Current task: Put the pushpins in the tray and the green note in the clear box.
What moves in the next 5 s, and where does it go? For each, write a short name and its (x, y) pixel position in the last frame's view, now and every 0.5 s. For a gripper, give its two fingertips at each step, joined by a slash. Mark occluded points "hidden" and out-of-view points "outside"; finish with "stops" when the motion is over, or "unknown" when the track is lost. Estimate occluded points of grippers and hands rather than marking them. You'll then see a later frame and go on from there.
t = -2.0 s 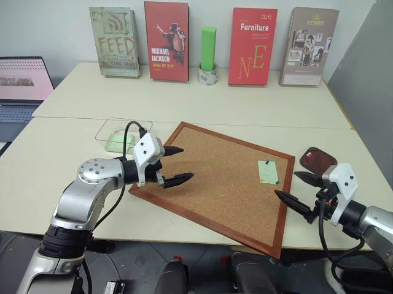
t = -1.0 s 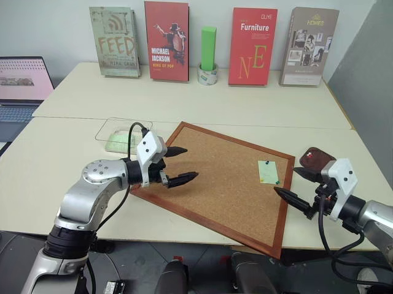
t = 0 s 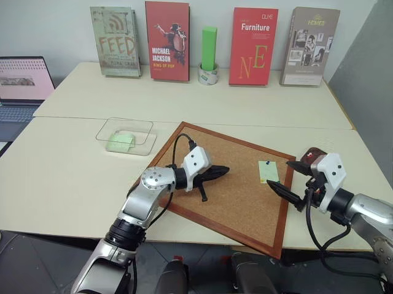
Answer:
blue pushpin: (267, 162) (267, 162) (267, 162) (267, 162) hidden hidden hidden hidden (314, 165) stops
left gripper: (229, 168)/(230, 170) (228, 178)/(229, 180) (228, 183)/(228, 184) stops
right gripper: (286, 162)/(266, 180) (285, 154)/(265, 167) (279, 153)/(262, 162) (269, 160)/(265, 162) (267, 160)/(265, 161) (291, 157)/(290, 158) (316, 159)/(315, 160) (317, 161)/(314, 164) (326, 156)/(318, 159) (308, 165)/(296, 173) (288, 174)/(275, 181)

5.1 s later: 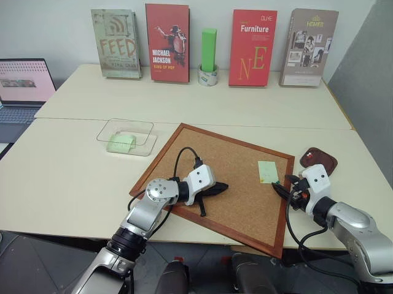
green pushpin: (278, 183) (278, 183) hidden hidden hidden hidden hidden (321, 162) (321, 162) (321, 162) hidden
green note: (268, 172) (268, 172) (267, 172) (267, 171) (267, 171) (267, 171) (267, 171) (267, 171) (267, 171) (267, 168) (263, 151)
left gripper: (228, 186)/(228, 187) (228, 186)/(228, 187) (228, 186)/(228, 187) (228, 186)/(228, 187) (230, 186)/(230, 187) (229, 186)/(229, 187) (229, 186)/(229, 187) (228, 186)/(228, 187) (228, 186)/(228, 187) (227, 186)/(227, 187) (225, 178)/(226, 183)
right gripper: (285, 175)/(271, 183) (278, 180)/(275, 182) (295, 172)/(294, 173) (317, 162)/(316, 163) (319, 160)/(316, 162) (323, 155)/(313, 159) (297, 160)/(281, 168) (269, 173)/(255, 183) (265, 175)/(259, 179) (261, 170)/(260, 172) (262, 144)/(260, 146)

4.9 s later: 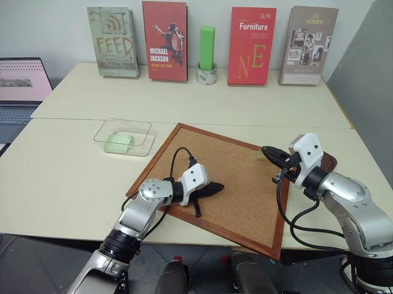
green note: (265, 153) (255, 143) (250, 141) (243, 142) (244, 145) (243, 155) (244, 162) (243, 162) (195, 135) (139, 119) (134, 123)
left gripper: (224, 186)/(224, 187) (228, 150)/(234, 166) (236, 142)/(243, 156) (243, 140)/(249, 148) (245, 149)/(246, 151) (239, 157)/(240, 159) (240, 164)/(241, 166) (238, 164)/(239, 165) (193, 135)/(194, 137) (136, 123)/(138, 125) (128, 123)/(133, 127)
right gripper: (263, 146)/(261, 148) (257, 135)/(255, 137) (249, 134)/(248, 136) (242, 132)/(241, 134) (253, 133)/(252, 134) (284, 135)/(282, 137) (322, 163)/(321, 164) (320, 162)/(317, 165) (275, 139)/(262, 156) (231, 133)/(218, 156) (220, 141)/(209, 165)

